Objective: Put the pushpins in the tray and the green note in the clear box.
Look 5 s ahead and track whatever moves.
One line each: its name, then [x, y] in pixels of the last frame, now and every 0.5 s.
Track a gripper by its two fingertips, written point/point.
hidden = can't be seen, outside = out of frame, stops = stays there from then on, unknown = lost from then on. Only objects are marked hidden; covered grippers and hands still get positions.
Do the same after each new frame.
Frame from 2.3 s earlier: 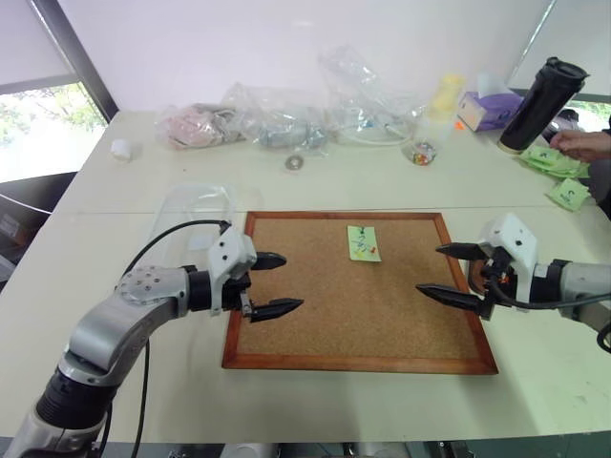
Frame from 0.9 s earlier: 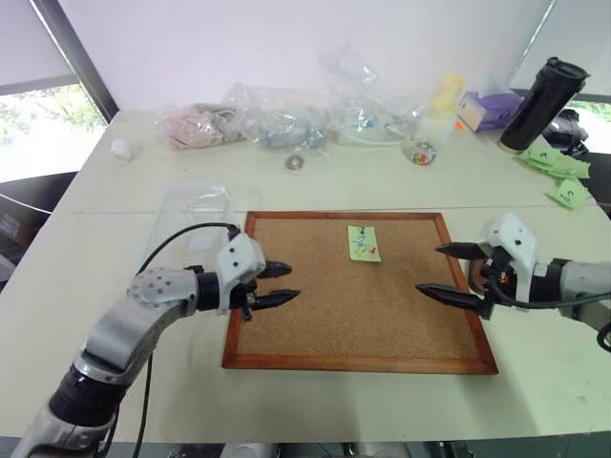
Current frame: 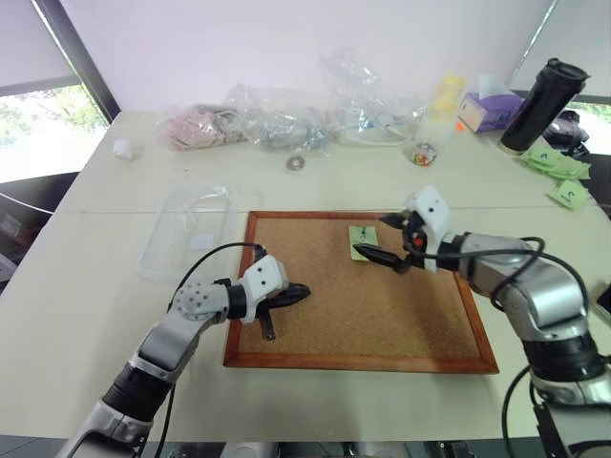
green pushpin: [362, 230] [362, 230] [362, 230] [363, 230] [377, 208] [483, 232] hidden hidden hidden hidden hidden
right gripper: [378, 219]/[352, 245] [379, 215]/[351, 236] [365, 225]/[357, 231] [363, 227]/[360, 230] [377, 204]/[375, 207] [484, 228]/[482, 231] [490, 246]/[482, 251] [496, 263]/[481, 272] [416, 241]/[389, 257] [378, 244]/[371, 250] [376, 248]/[363, 257]

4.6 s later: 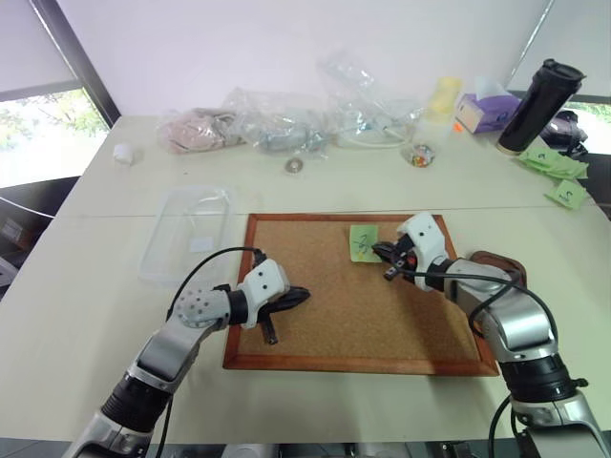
red pushpin: [372, 251] [373, 252] [373, 252] [373, 252] [373, 252] [371, 252] [433, 215] [493, 270] [507, 268] stops
right gripper: [374, 245]/[371, 248] [377, 249]/[361, 260] [377, 249]/[359, 261] [376, 250]/[361, 260] [377, 250]/[364, 259] [372, 251]/[369, 254] [432, 215]/[429, 219] [496, 268]/[489, 271] [516, 272]/[483, 274] [432, 247]/[401, 261] [380, 243]/[352, 259]

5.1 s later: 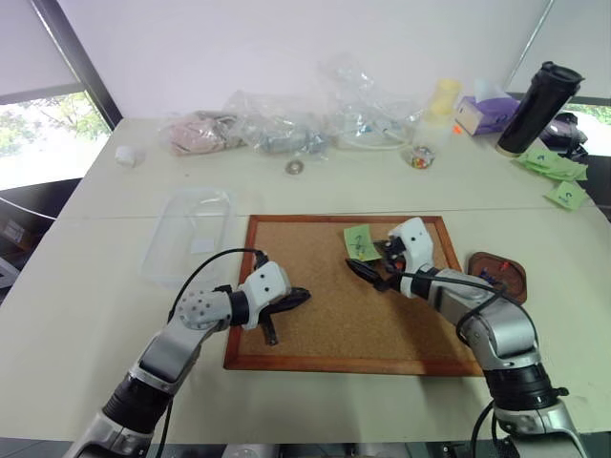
green note: [362, 243] [361, 245] [365, 243] [372, 239] [373, 243] [367, 251] [360, 258] [347, 263] [326, 254] [309, 234] [329, 269]
yellow pushpin: [359, 253] [360, 254] [361, 253] [364, 250] [364, 256] [359, 265] [355, 275] [380, 261] [446, 234] [494, 269] [509, 272]
left gripper: [309, 292]/[311, 296] [309, 292]/[311, 296] [309, 291]/[311, 296] [308, 290]/[310, 295] [319, 278]/[324, 293] [336, 267]/[339, 277] [352, 256]/[355, 261] [349, 252]/[351, 254] [327, 242]/[329, 244] [310, 220]/[312, 223] [331, 254]/[333, 256]
right gripper: [372, 243]/[345, 260] [364, 251]/[357, 256] [363, 251]/[360, 255] [365, 248]/[361, 253] [364, 253]/[361, 259] [358, 262]/[356, 268] [353, 272]/[351, 278] [378, 258]/[376, 263] [446, 230]/[442, 234] [494, 265]/[486, 269] [507, 258]/[478, 267]

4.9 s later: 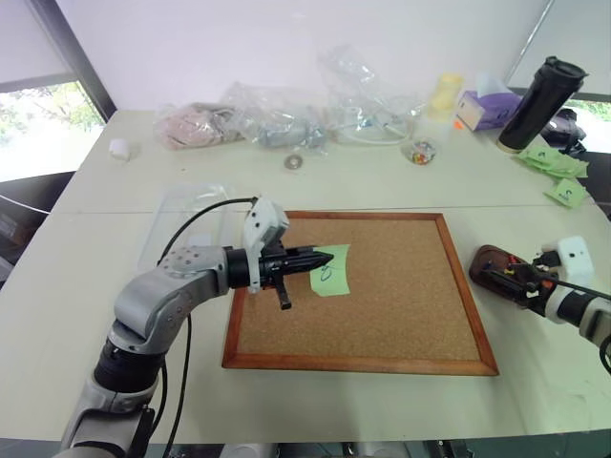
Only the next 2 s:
green note: [329, 270] [326, 264] [245, 215] [192, 251] [192, 252]
left gripper: [332, 255]/[334, 258] [328, 250]/[330, 252] [239, 198]/[244, 201] [180, 217]/[200, 228] [206, 194]/[236, 222]
right gripper: [509, 265]/[480, 272] [501, 231]/[469, 246] [395, 217]/[380, 255] [369, 227]/[359, 271] [399, 229]/[388, 271]

